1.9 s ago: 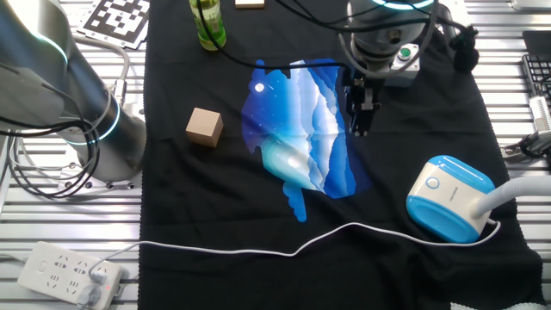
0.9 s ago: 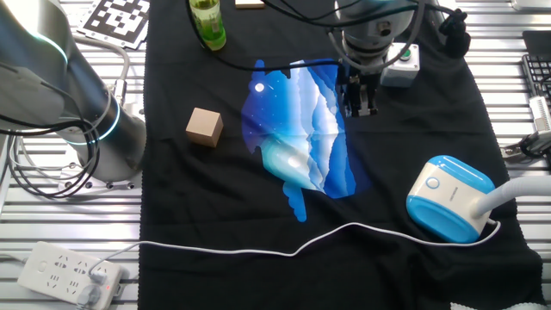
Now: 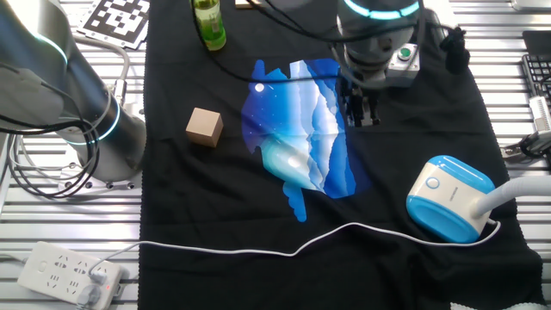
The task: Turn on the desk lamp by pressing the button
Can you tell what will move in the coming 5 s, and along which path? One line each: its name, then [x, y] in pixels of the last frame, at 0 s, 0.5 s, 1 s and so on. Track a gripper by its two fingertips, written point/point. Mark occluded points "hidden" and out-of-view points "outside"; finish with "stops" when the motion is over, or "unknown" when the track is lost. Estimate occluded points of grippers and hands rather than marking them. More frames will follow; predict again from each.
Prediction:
gripper: [355, 124]/[355, 124] [367, 125]/[367, 125] [379, 133]/[379, 133] [388, 139]/[388, 139] [396, 146]/[396, 146] [396, 153]/[396, 153] [401, 153]/[401, 153] [401, 155]/[401, 155] stops

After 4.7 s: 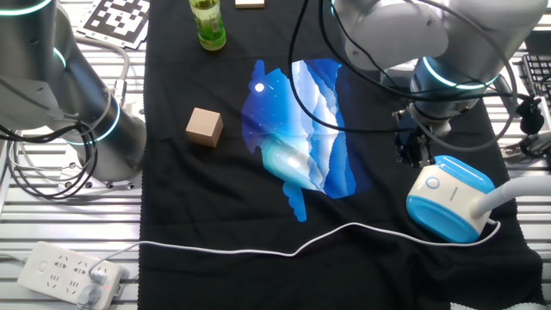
gripper: [401, 158]/[401, 158] [401, 159]/[401, 159] [402, 158]/[402, 158] [401, 158]/[401, 158] [409, 159]/[409, 159] [418, 160]/[418, 160] [422, 162]/[422, 162] [423, 166]/[423, 166] [423, 168]/[423, 168] [425, 172]/[425, 172] [428, 172]/[428, 172]

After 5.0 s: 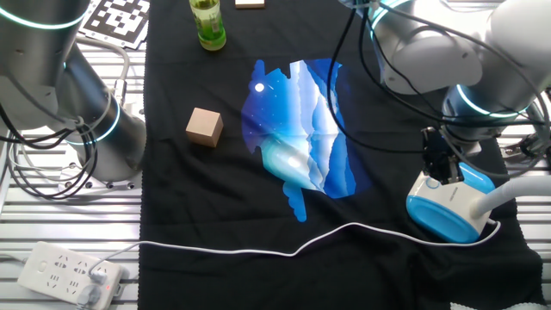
gripper: [428, 172]/[428, 172] [430, 175]/[430, 175] [431, 178]/[431, 178] [432, 179]/[432, 179] [433, 180]/[433, 180] stops

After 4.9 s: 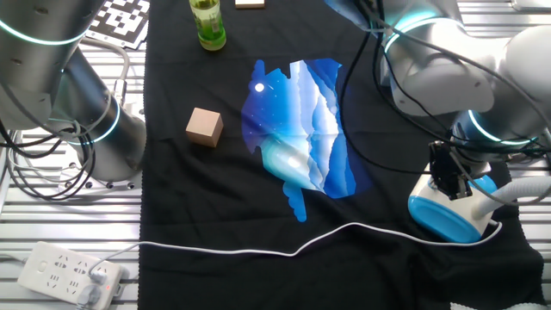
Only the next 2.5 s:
gripper: [434, 184]/[434, 184] [433, 182]/[433, 182] [434, 177]/[434, 177] [430, 170]/[430, 170] [414, 158]/[414, 158] [396, 132]/[396, 132]

